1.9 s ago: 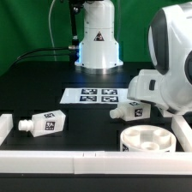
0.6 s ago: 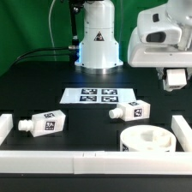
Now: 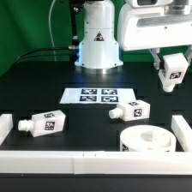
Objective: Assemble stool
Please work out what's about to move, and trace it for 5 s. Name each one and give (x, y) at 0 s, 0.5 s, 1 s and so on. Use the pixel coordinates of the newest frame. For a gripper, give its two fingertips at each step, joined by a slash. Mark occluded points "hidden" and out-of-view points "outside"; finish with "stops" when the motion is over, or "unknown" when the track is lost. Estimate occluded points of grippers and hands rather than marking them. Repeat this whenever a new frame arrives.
white stool leg: (173, 71) (167, 82) (164, 93) (161, 104) (159, 114) (158, 121) (157, 126) (156, 128) (156, 129) (156, 129) (168, 130)
round white stool seat: (148, 143) (148, 143) (148, 143) (148, 143) (148, 143) (148, 142) (147, 140) (147, 140) (146, 141) (146, 141) (156, 142)
gripper: (163, 69)/(181, 67) (153, 79)/(172, 77) (150, 88)/(169, 87) (153, 103)/(170, 101) (148, 110)/(166, 108) (145, 117)/(163, 115) (147, 122)/(163, 120) (146, 125)/(166, 122) (142, 124)/(175, 119) (144, 124)/(175, 120) (154, 123)/(175, 122)

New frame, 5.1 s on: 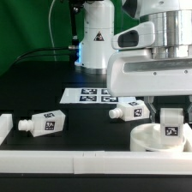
gripper: (159, 123)/(181, 123) (157, 122)/(177, 123) (159, 118)/(168, 123) (162, 116)/(169, 123) (148, 107)/(182, 112) (149, 108)/(189, 105) (150, 111)/(183, 105) (168, 117)/(180, 107) (175, 131)/(177, 118) (171, 127)/(177, 122) (165, 125)/(183, 124)

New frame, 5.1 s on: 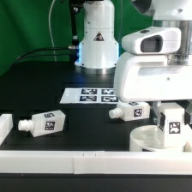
white stool leg: (171, 128) (178, 126) (179, 128) (181, 130) (181, 130) (181, 130) (181, 130) (181, 130) (181, 130) (180, 130) (178, 130)
gripper: (164, 125)/(182, 124) (169, 122)/(189, 125) (171, 122)/(187, 128) (180, 121)/(183, 128) (176, 115)/outside (171, 113)/outside (171, 111)/outside (174, 113)/outside (181, 112)/(190, 104) outside/(187, 107) outside/(187, 106)

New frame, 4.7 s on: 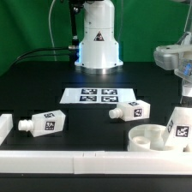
white stool leg: (179, 130) (178, 130) (178, 130) (178, 129) (177, 127) (174, 126) (167, 127) (155, 129) (145, 130) (140, 130) (137, 127)
round white stool seat: (156, 143) (156, 143) (155, 143) (155, 142) (155, 139) (155, 135) (156, 135) (157, 138) (159, 140) stops
gripper: outside/(188, 108) (190, 109)/(185, 100) (181, 119)/(184, 108) (181, 127)/(185, 116) (179, 123)/(186, 120) (168, 128)/(184, 126) (163, 126)/(183, 129) (151, 128)/(172, 134) (134, 128)/(149, 137) (126, 124)/(133, 134) (126, 118)/(125, 126)

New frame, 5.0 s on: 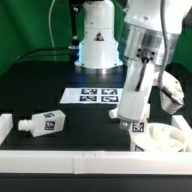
gripper: (126, 118)/(125, 126) (139, 108)/(141, 121) (143, 88)/(153, 100) (132, 87)/(152, 94) (129, 86)/(153, 93) (115, 92)/(137, 97) (113, 92)/(135, 97) (111, 94)/(130, 99) (117, 101)/(133, 109) (120, 104)/(136, 113) (126, 107)/(134, 112)

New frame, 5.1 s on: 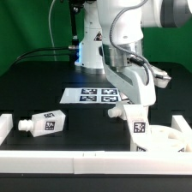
white stool leg: (130, 110) (129, 108) (132, 107) (135, 106) (137, 106) stops
gripper: (127, 107)/(133, 112) (132, 105)/(127, 111) (136, 105)/(126, 110) (140, 105)/(130, 109) (143, 104)/(133, 109) (146, 91)/(134, 101) (142, 87)/(146, 98) (141, 86)/(161, 93) (134, 89)/(163, 90) (133, 91)/(161, 87) (138, 99)/(162, 92)

